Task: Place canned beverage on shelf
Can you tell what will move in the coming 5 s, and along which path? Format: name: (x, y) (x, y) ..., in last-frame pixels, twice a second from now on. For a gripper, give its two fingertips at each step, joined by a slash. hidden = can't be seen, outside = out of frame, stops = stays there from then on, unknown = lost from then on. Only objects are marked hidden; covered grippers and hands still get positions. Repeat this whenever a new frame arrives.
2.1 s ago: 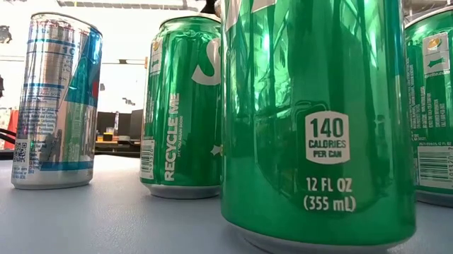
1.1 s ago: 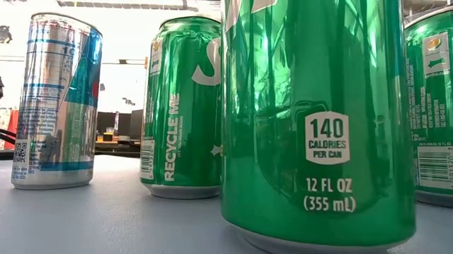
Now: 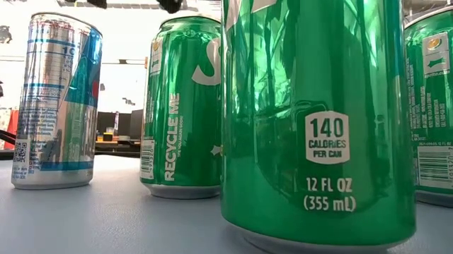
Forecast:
silver and blue can: hidden (155, 0) (150, 0) (147, 1) (148, 0) (149, 0) (155, 1) (171, 2) (181, 6) (194, 10) (200, 12)
robot's left gripper: outside outside outside outside outside outside outside (191, 2)/outside (196, 17)/outside (199, 24)/outside (204, 21)/outside

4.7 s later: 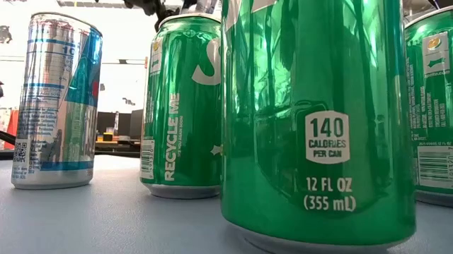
silver and blue can: (198, 11) (202, 13) (208, 14) (212, 14) (212, 14) (205, 13) hidden hidden hidden hidden hidden
robot's left gripper: (200, 26)/outside (205, 19)/outside (203, 25)/(204, 2) (202, 24)/(203, 6) (202, 24)/(202, 6) (202, 13)/outside (197, 15)/outside (207, 44)/(204, 30) (196, 51)/(192, 38) (191, 63)/(187, 52) (191, 61)/(187, 50)
robot's right gripper: outside outside outside/(206, 7) outside/(207, 9) outside/(204, 7) outside outside outside outside outside outside

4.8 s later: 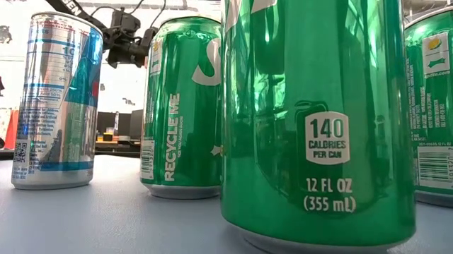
robot's left gripper: (191, 61)/(187, 50) (196, 59)/(192, 47) (197, 61)/(195, 49) (197, 63)/(196, 52) (199, 64)/(198, 53) (199, 65)/(198, 54) (200, 69)/(200, 57) (199, 72)/(200, 58) stops

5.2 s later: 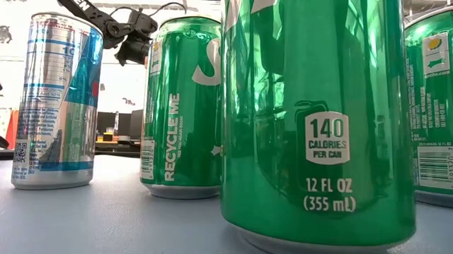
robot's left gripper: (200, 76)/(202, 58) (187, 72)/(188, 54) (185, 59)/(186, 53) (186, 61)/(186, 61) (187, 59)/(187, 59) (192, 63)/(192, 63) (194, 71)/(194, 71) (195, 68)/(195, 68) (186, 19)/(186, 19) outside outside

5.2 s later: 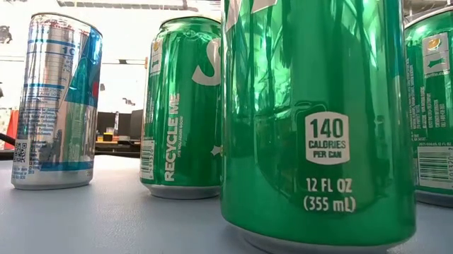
robot's right gripper: outside outside outside outside outside outside outside outside/(250, 20) (275, 33)/(258, 67) (264, 39)/(253, 67) (261, 45)/(257, 62)

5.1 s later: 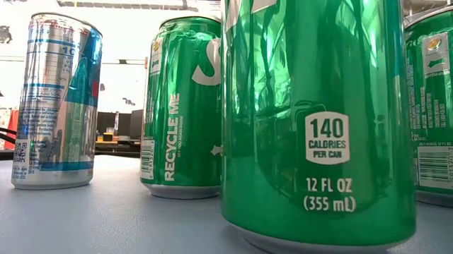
robot's right gripper: (261, 45)/(258, 61) outside outside (256, 1)/(266, 6) (256, 36)/(265, 38) (252, 46)/(261, 47) (249, 45)/(260, 47) (245, 44)/(257, 47) (243, 43)/(257, 47) (246, 32)/(260, 37) outside

